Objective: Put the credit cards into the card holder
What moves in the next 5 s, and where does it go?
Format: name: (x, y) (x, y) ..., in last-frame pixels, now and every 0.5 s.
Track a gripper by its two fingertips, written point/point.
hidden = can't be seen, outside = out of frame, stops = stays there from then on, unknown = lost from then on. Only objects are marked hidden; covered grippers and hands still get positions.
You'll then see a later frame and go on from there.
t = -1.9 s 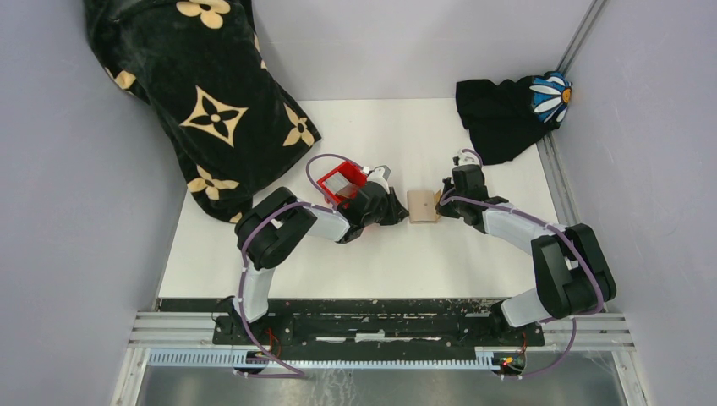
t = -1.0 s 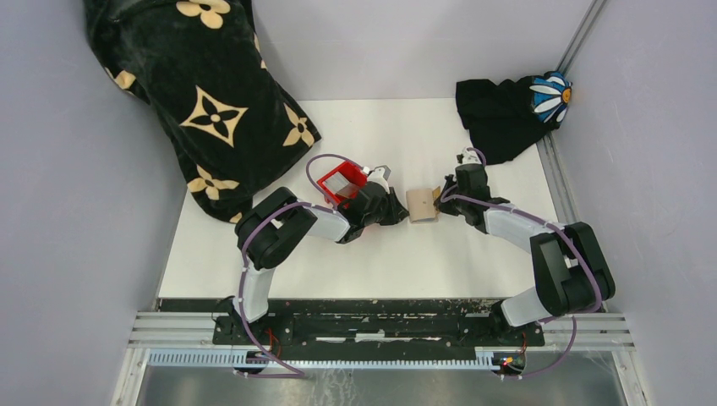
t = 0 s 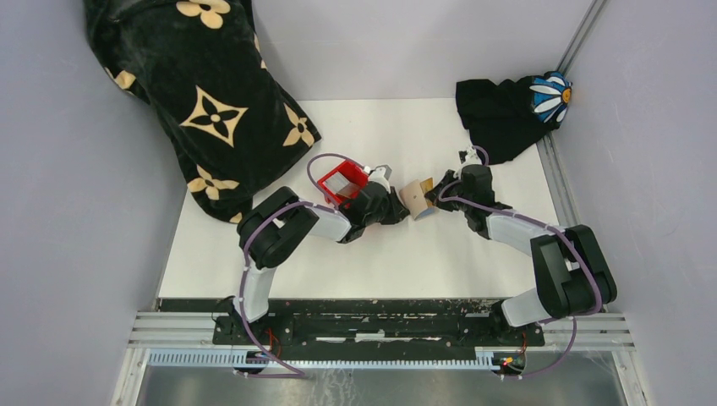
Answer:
gold credit card: (428, 191) (426, 192) (425, 197) (420, 202) (413, 206) stops
robot's left gripper: (407, 213)/(408, 213) (414, 210)/(415, 210) (420, 209)/(421, 209) (410, 214)/(413, 215) (398, 221)/(402, 221) (375, 233)/(379, 234) (379, 221)/(383, 221) (373, 226)/(377, 227) (363, 215)/(367, 215) (370, 211)/(374, 211) (391, 202)/(395, 203)
robot's right gripper: (426, 194)/(426, 194) (423, 195)/(423, 195) (423, 201)/(423, 201) (419, 206)/(419, 206) (411, 210)/(411, 210) stops

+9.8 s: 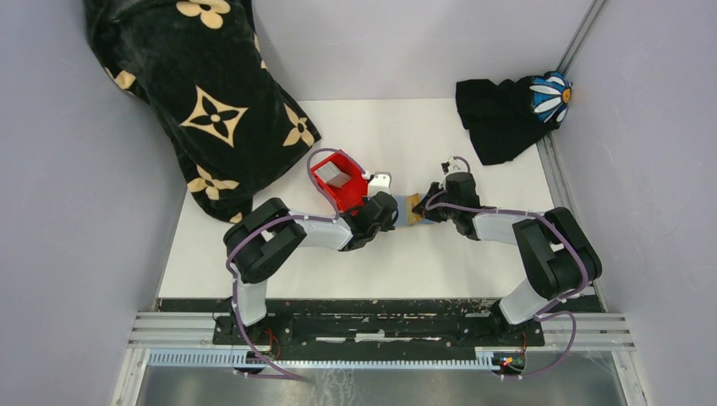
robot's left gripper: (386, 215)/(388, 215) (386, 215)/(388, 215) (386, 216)/(388, 216) (385, 217)/(387, 218) (385, 219)/(387, 219) (384, 220)/(386, 220) (381, 223)/(384, 223) (371, 231)/(376, 232) stops
robot's right gripper: (415, 209)/(415, 209) (413, 208)/(413, 208) (413, 210)/(413, 210) (412, 212)/(412, 212) (411, 211)/(411, 211) (409, 210)/(409, 210) (406, 211)/(406, 211) (401, 215)/(401, 215) stops

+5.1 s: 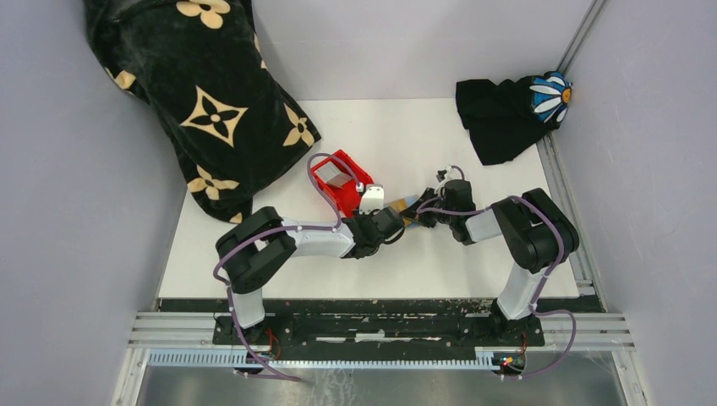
tan card holder with blue lining: (403, 212) (403, 213) (404, 214) (406, 216) (410, 218) (415, 221) (419, 222) (424, 226) stops
gold credit card: (401, 212) (397, 206) (398, 206) (400, 209) (404, 214) (411, 219) (418, 223) (425, 226) stops
robot's right gripper: (400, 216)/(400, 216) (392, 212)/(398, 214) (393, 213)/(402, 214) (396, 214)/(406, 216) (400, 217)/(410, 218) (403, 218)/(416, 219) (411, 219)/(424, 221) (416, 222)/(429, 224) (419, 224)/(434, 225) (421, 221)/(434, 222) (429, 219)/(437, 219)

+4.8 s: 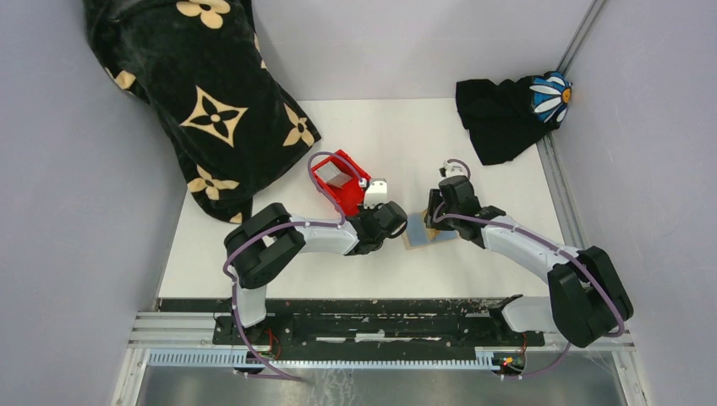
robot's left gripper: (375, 223)/(379, 223) (375, 223)/(379, 223) (375, 223)/(380, 223) (376, 223)/(380, 223) (388, 228)/(391, 229) stops
robot's right gripper: (426, 218)/(436, 219) (434, 224)/(436, 224) (435, 222)/(435, 222) (431, 224)/(431, 224) (427, 226)/(427, 226) (427, 227)/(427, 227) (430, 232)/(430, 232) (425, 233)/(425, 233) (424, 235)/(424, 235) (421, 239)/(421, 239) (407, 232)/(412, 235)

